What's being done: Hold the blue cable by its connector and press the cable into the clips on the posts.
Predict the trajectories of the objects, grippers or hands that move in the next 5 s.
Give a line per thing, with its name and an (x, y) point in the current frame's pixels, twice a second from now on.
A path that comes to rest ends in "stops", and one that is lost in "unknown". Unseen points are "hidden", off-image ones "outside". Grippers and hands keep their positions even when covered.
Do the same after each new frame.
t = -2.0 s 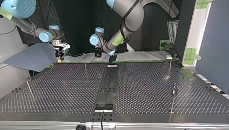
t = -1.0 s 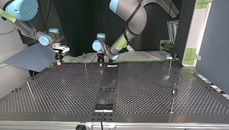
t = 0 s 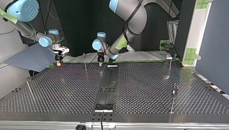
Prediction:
blue cable: (130, 75) (129, 73) (129, 72) stops
robot's left gripper: (101, 65) (98, 62) (95, 55) (84, 49) (84, 51) (84, 50) (86, 51) (86, 51) (86, 51) (88, 49) (81, 44)

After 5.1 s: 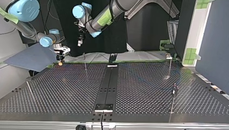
robot's left gripper: (80, 44) (79, 48) (83, 49) (86, 50) (88, 48) (91, 46) (101, 42) (115, 34) (121, 25) (124, 21) (124, 21)
robot's right gripper: (62, 63) (63, 63) (63, 62) (64, 62) (65, 63) (64, 63) (65, 63) (62, 64) (54, 65) (53, 67) (53, 67)

